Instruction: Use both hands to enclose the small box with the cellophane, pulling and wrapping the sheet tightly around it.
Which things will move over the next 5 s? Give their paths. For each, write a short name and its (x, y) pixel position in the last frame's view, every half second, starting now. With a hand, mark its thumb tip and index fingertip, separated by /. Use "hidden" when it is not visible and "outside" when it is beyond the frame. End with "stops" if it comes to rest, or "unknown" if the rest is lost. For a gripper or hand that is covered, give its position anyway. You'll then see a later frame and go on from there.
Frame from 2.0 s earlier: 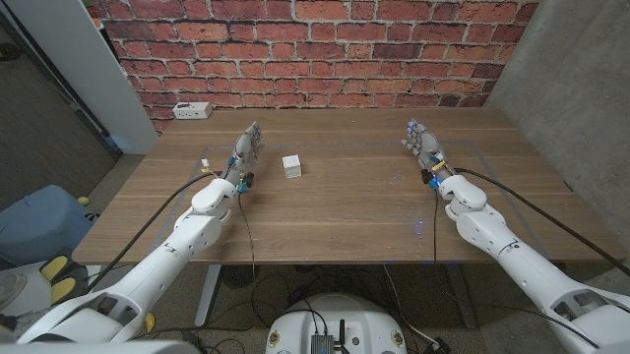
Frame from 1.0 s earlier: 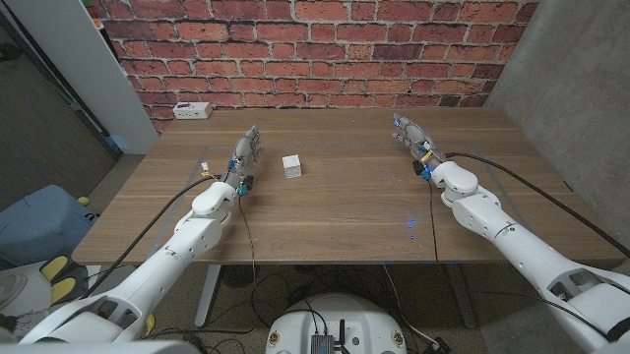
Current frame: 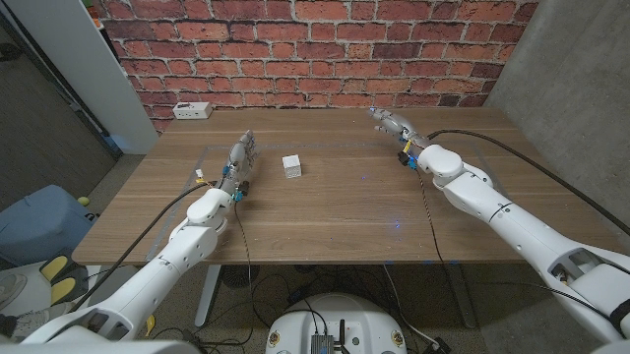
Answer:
left robot hand: (255, 152)/(250, 131) (253, 154)/(248, 133) (252, 156)/(246, 135) (251, 157)/(244, 137) stops
right robot hand: (375, 128)/(371, 108) (366, 126)/(357, 110) (348, 122)/(348, 112) (336, 126)/(337, 116) (324, 131)/(324, 119) (314, 137)/(312, 124) (305, 144)/(302, 131) (300, 151)/(296, 136) (295, 159)/(290, 141) (290, 165)/(284, 146) (289, 169)/(280, 151)

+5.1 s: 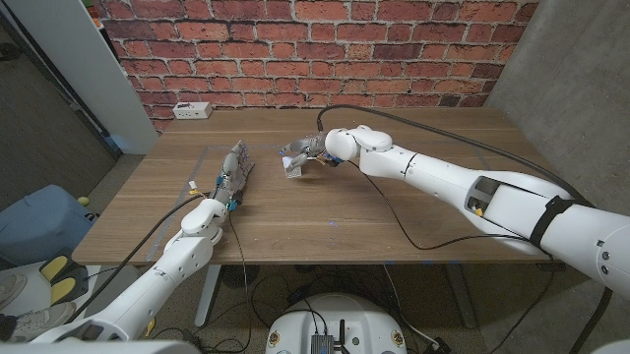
small white box: (291, 166) (292, 166) (295, 162) (298, 157) (306, 148) (322, 133) (338, 122) (356, 120) (371, 124) (383, 131) (387, 140)
left robot hand: (252, 162)/(241, 141) (251, 163)/(239, 141) (252, 162)/(241, 140) (253, 162)/(242, 139) (254, 161)/(244, 138) (255, 161)/(245, 138) (256, 160)/(246, 137) (258, 160)/(248, 136) (260, 160)/(250, 135) (262, 160)/(253, 134) (264, 159)/(255, 133)
right robot hand: (288, 170)/(280, 152) (291, 171)/(282, 158) (293, 166)/(286, 155) (295, 161)/(291, 151) (302, 152)/(300, 142) (317, 136)/(315, 127) (333, 124)/(333, 116) (350, 121)/(353, 112) (365, 123)/(370, 115) (378, 129)/(383, 121) (381, 139)/(387, 130)

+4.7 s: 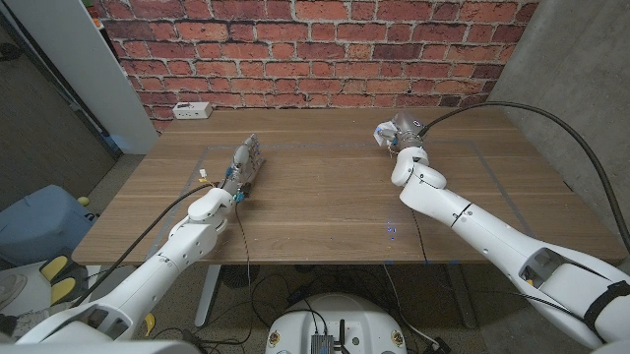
small white box: (386, 135) (388, 144) (386, 151) (382, 155) (380, 157) (378, 160) stops
left robot hand: (263, 159)/(254, 134) (265, 158)/(256, 133) (265, 158)/(256, 134) (265, 159)/(256, 134) (265, 160)/(256, 135) (264, 160)/(256, 136) (263, 153)/(259, 135) (274, 146)/(271, 134) (291, 145)/(285, 133) (303, 154)/(298, 137) (313, 165)/(309, 143)
right robot hand: (380, 133)/(385, 125) (381, 143)/(388, 134) (381, 150)/(388, 143) (377, 153)/(386, 145) (375, 155)/(387, 147) (375, 155)/(390, 145) (377, 153)/(391, 143) (384, 153)/(395, 144) (392, 157)/(403, 147) (400, 163)/(412, 152) (410, 171)/(422, 159)

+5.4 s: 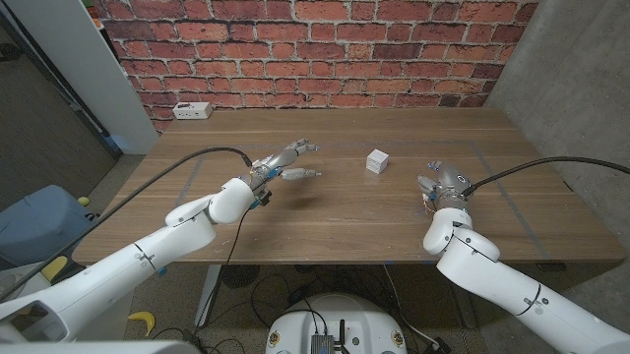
left robot hand: (321, 174)/(318, 148) (328, 185)/(328, 156) (334, 193)/(338, 164) (338, 202)/(345, 172) (343, 210)/(351, 181) (344, 223)/(357, 194) (345, 234)/(361, 206) (343, 244)/(360, 220) (341, 245)/(355, 226) (343, 235)/(353, 224) (345, 220)/(349, 211)
right robot hand: (418, 177)/(429, 165) (428, 190)/(438, 174) (435, 201)/(445, 184) (441, 210)/(450, 192) (447, 220)/(456, 200) (448, 222)/(460, 205) (448, 223)/(461, 208) (448, 224)/(459, 207) (447, 225)/(456, 204) (447, 224)/(454, 202) (450, 221)/(458, 200)

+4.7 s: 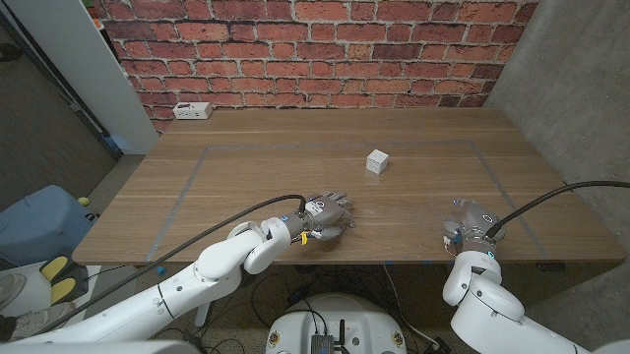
clear cellophane sheet: (380, 195) (380, 192) (381, 188) (382, 185) (382, 183) (383, 182) stops
left robot hand: (344, 229)/(352, 222) (346, 214)/(347, 203) (346, 197)/(344, 187) (344, 187)/(342, 179) (343, 181)/(340, 174) (345, 178)/(344, 171) (347, 178)/(345, 170) (344, 174)/(341, 167) (345, 172)/(344, 164) (349, 171)/(346, 161) (351, 169)/(351, 158)
right robot hand: (447, 223)/(454, 202) (452, 219)/(461, 199) (449, 216)/(469, 199) (444, 220)/(468, 202) (439, 223)/(467, 193) (445, 208)/(472, 177) (441, 203)/(463, 169) (439, 207)/(458, 173) (437, 207)/(452, 169) (434, 198)/(448, 163) (434, 194)/(450, 173)

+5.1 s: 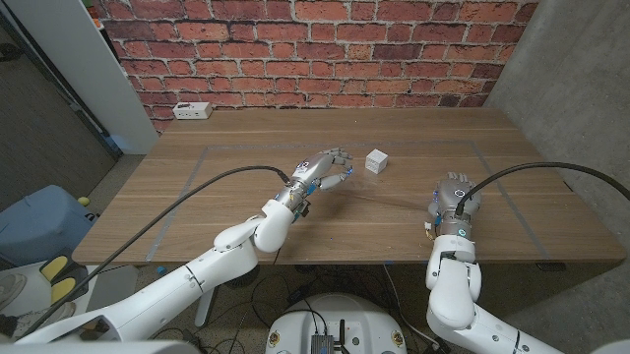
clear cellophane sheet: (384, 178) (383, 176) (381, 171) (377, 165) (374, 160) (372, 156) (371, 154) stops
left robot hand: (351, 168)/(351, 157) (348, 163)/(347, 154) (343, 158)/(342, 150) (335, 147)/(333, 140) (329, 136)/(328, 130) (328, 126)/(326, 119) (329, 120)/(326, 113) (328, 116)/(324, 108) (328, 113)/(324, 105) (332, 115)/(328, 104) (335, 120)/(331, 106)
right robot hand: (434, 194)/(450, 174) (435, 190)/(448, 171) (434, 181)/(445, 162) (428, 162)/(438, 143) (422, 147)/(432, 128) (417, 136)/(426, 119) (414, 130)/(422, 113) (413, 123)/(422, 107) (412, 121)/(420, 103) (410, 125)/(415, 112) (395, 142)/(401, 130)

